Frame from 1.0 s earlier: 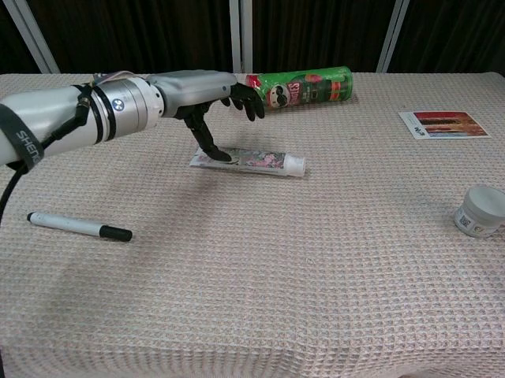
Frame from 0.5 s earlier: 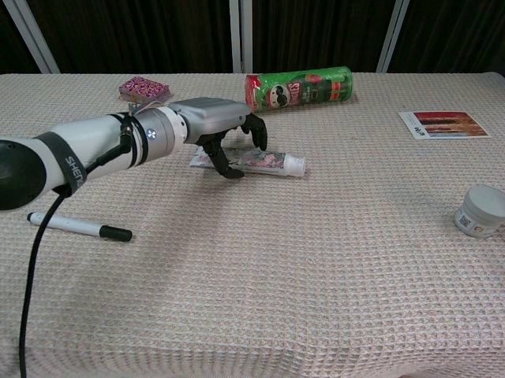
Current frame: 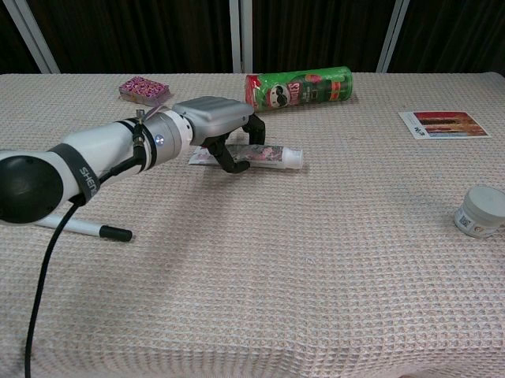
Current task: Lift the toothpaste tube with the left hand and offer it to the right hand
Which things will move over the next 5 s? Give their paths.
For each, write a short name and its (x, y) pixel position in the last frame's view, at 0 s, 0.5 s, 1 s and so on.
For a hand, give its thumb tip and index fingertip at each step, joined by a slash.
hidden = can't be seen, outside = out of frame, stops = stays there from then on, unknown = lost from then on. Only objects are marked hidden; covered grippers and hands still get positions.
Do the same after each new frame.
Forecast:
floral toothpaste tube with white cap: (247, 156) (241, 128) (245, 84) (256, 73) (264, 67) (267, 55) (267, 53) (264, 52) (261, 44) (255, 37) (248, 25)
left robot hand: (249, 165)/(261, 146) (248, 135)/(254, 113) (248, 90)/(256, 65) (256, 81)/(268, 52) (264, 72)/(277, 44) (269, 59)/(280, 31) (271, 54)/(279, 26) (268, 52)/(273, 24) (269, 43)/(268, 14) (264, 31)/(264, 5) (260, 16)/(260, 1)
right robot hand: outside outside outside (388, 54)/(371, 0) (368, 57)/(339, 9) (358, 52)/(336, 3) (351, 46)/(335, 0) (346, 42)/(332, 0) (341, 25)/(331, 0) (340, 17)/(331, 0) (353, 27)/(338, 0)

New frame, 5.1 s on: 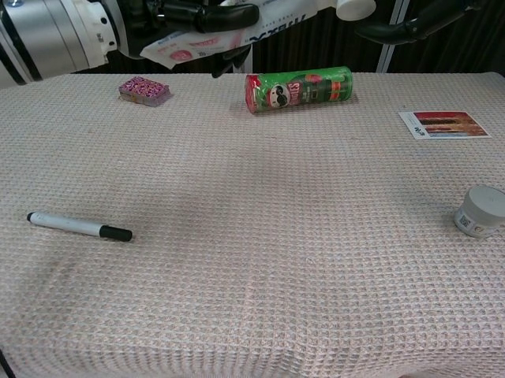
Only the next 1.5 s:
floral toothpaste tube with white cap: (247, 22) (236, 15) (217, 62) (193, 141)
left robot hand: (259, 13)/(259, 0) (251, 6)/(250, 0) (230, 56)/(233, 45) (203, 141)/(211, 119)
right robot hand: (356, 30)/(339, 0) (367, 25)/(349, 0) outside outside

